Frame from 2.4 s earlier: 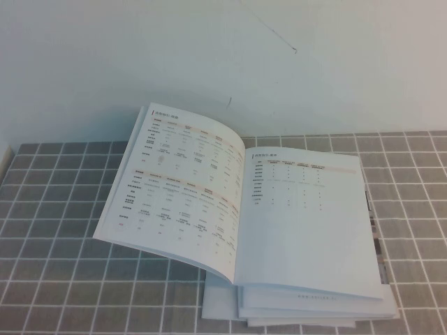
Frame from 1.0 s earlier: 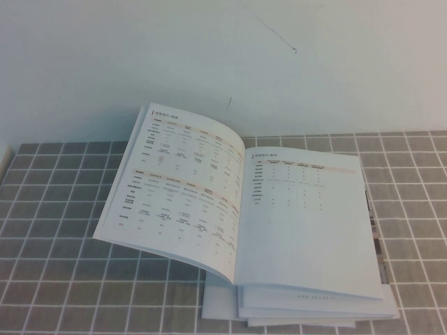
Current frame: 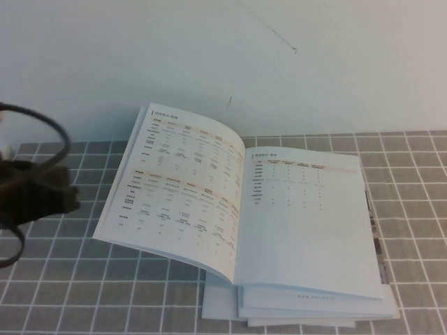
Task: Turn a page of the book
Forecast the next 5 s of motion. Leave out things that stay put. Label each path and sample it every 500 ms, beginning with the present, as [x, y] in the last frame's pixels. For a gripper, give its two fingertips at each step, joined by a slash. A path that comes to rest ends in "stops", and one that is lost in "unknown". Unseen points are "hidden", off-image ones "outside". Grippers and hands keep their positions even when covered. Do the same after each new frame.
open white booklet: [239, 208] [239, 213] [239, 217] [243, 222] [248, 227] [250, 229] [251, 227] [251, 227] [252, 230] [253, 232] [249, 232]
printed booklet page: [306, 220] [305, 220] [305, 220] [309, 222] [314, 224] [317, 225] [318, 226] [318, 226] [318, 226] [318, 225] [314, 227]
robot's left gripper: [56, 164]/[56, 164] [204, 176]/[204, 176] [216, 214]/[216, 214] [220, 236]/[220, 236] [236, 256]/[236, 256] [236, 258]/[236, 258] [259, 225]/[259, 225] [252, 234]/[252, 234] [251, 239]/[251, 239] [253, 240]/[253, 240] [261, 246]/[261, 246]
robot's right gripper: outside [384, 222]/[384, 222] [298, 234]/[298, 234] [317, 265]/[317, 265] [334, 258]/[334, 258] [371, 245]/[388, 242] [360, 221]/[380, 218] [357, 232]/[377, 231] [356, 237]/[376, 236] stops

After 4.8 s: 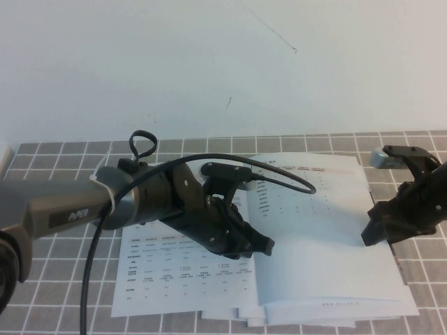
open white booklet: [254, 233] [242, 231] [242, 228] [236, 224] [235, 223] [235, 222] [237, 222] [242, 225] stops
printed booklet page: [319, 225] [306, 228] [307, 217] [298, 205] [293, 201] [292, 199] [289, 200] [284, 207] [277, 205] [275, 203] [273, 199]
robot's left gripper: [261, 246]/[261, 246] [261, 247]/[261, 247] [261, 247]/[261, 247] [272, 242]/[272, 242] [274, 242]/[274, 242] [275, 243]/[275, 243] [276, 243]/[276, 243] [279, 242]/[279, 242] [286, 222]/[286, 222] [291, 216]/[291, 216] [396, 293]/[396, 293]
robot's right gripper: [363, 239]/[383, 237] [350, 234]/[368, 234] [349, 215]/[366, 215] [331, 204]/[346, 207] [319, 196]/[330, 201] [324, 212]/[335, 216] [313, 178]/[322, 182] [297, 191]/[307, 194] [290, 198]/[300, 200] [285, 190]/[294, 193] [279, 177]/[287, 182]

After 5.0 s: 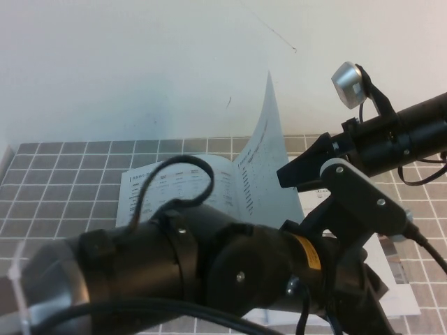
printed booklet page: [273, 199] [272, 197] [271, 191] [272, 190] [270, 188] [229, 181] [206, 196] [183, 211] [178, 210] [179, 222] [180, 223]
robot's left gripper: [396, 293]/[396, 293] [385, 274]/[385, 274] [328, 249]/[328, 249] [313, 239]/[313, 239] [295, 225]/[295, 225] [247, 231]/[247, 231] [194, 243]/[194, 243] [179, 269]/[179, 269] [213, 202]/[213, 202] [206, 236]/[206, 236] [197, 194]/[197, 194]
robot's right gripper: [279, 177]/[287, 182] [278, 176]/[286, 180] [279, 176]/[286, 179] [325, 203]/[332, 199] [315, 263]/[315, 263] [311, 276]/[311, 276] [313, 277]/[313, 277] [313, 277]/[313, 277] [313, 277]/[313, 277] [313, 277]/[313, 277] [327, 239]/[327, 239]

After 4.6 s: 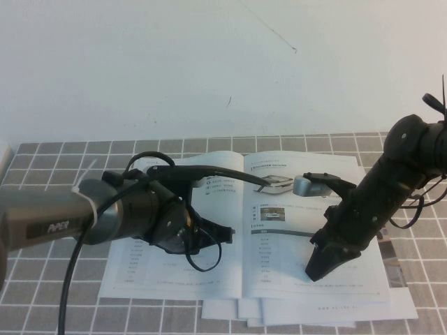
robot's left gripper: [206, 237]/[206, 237] [183, 178]/[183, 178] outside outside [28, 235]/[28, 235] [43, 248]/[43, 248] [43, 248]/[43, 248] [22, 274]/[22, 274] outside outside outside
robot's right gripper: [313, 277]/[313, 277] [333, 209]/[333, 209] outside outside outside outside stops

